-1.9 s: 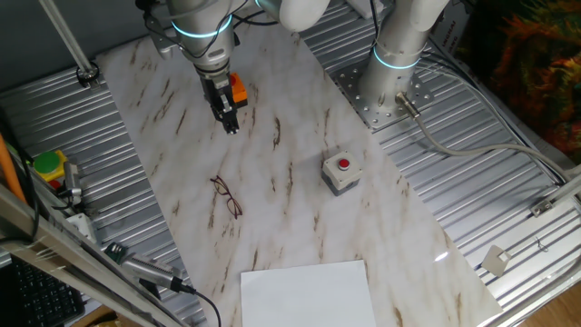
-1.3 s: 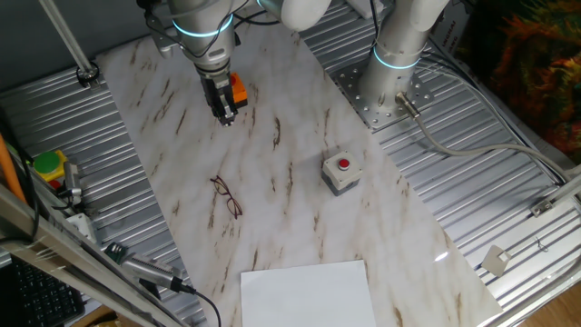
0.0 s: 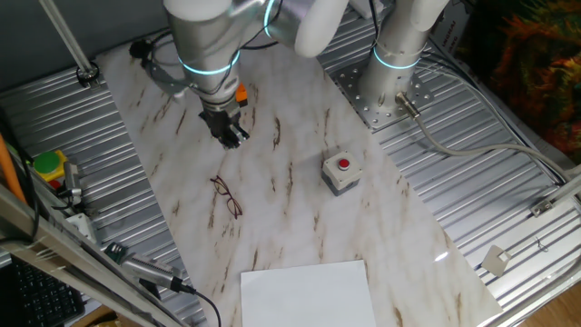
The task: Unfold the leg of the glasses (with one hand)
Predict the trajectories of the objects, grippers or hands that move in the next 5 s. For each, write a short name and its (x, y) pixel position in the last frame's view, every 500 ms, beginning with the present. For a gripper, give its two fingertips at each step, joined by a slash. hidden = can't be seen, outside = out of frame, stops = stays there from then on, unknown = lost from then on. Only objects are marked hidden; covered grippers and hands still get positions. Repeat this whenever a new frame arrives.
gripper: (228, 148)/(228, 148) (229, 158)/(229, 158) (227, 175)/(227, 175) (225, 183)/(225, 183) (223, 191)/(223, 191) stops

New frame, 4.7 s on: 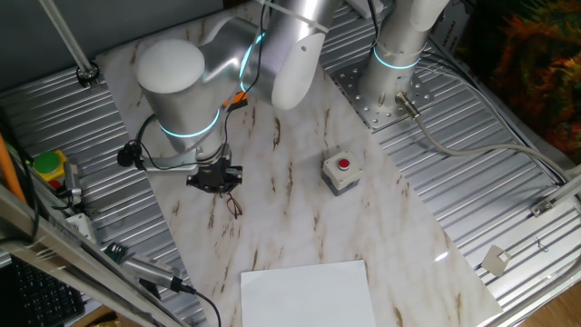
gripper: (222, 195)/(222, 195) (222, 195)/(222, 195) (224, 203)/(224, 203) (228, 204)/(228, 204) (236, 207)/(236, 207) (240, 211)/(240, 211) stops

